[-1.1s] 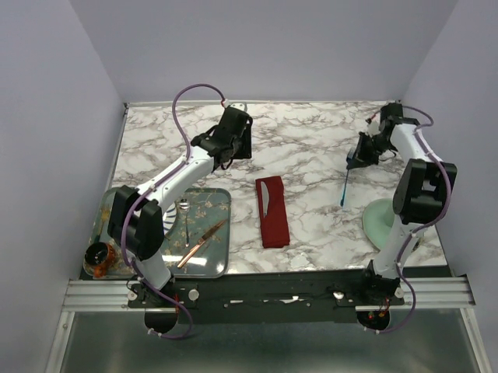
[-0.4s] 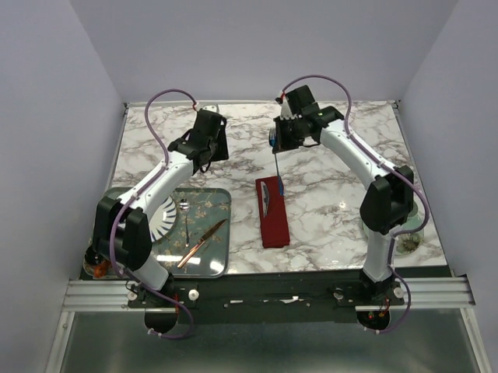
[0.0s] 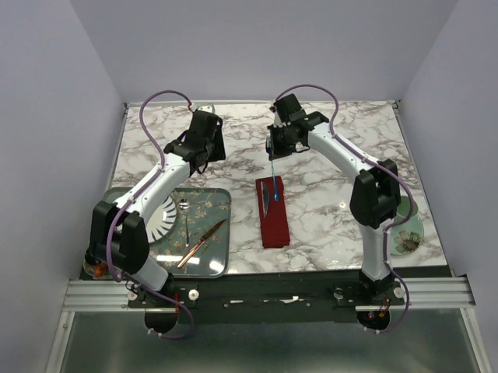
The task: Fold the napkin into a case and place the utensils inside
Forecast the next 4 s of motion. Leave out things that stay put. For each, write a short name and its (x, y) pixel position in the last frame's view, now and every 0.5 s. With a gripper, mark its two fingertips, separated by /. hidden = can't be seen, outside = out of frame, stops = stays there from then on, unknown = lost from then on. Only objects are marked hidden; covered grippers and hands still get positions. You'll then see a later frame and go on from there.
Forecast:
blue fork: (272, 168) (270, 170) (273, 178) (273, 186) (274, 198) (274, 207) (275, 211) stops
robot's left gripper: (208, 153)/(221, 152) (204, 155)/(216, 154) (204, 159)/(216, 158) (203, 163)/(215, 162) (202, 166)/(215, 164) (201, 169)/(214, 167) (201, 171)/(214, 169) (202, 165)/(223, 165) (211, 105)/(236, 113)
robot's right gripper: (271, 158)/(271, 158) (269, 160)/(269, 160) (271, 172)/(271, 172) (273, 181)/(273, 181) (274, 193)/(274, 193) (275, 200)/(275, 200) (272, 202)/(277, 202) (265, 182)/(281, 180) (313, 134)/(334, 130)

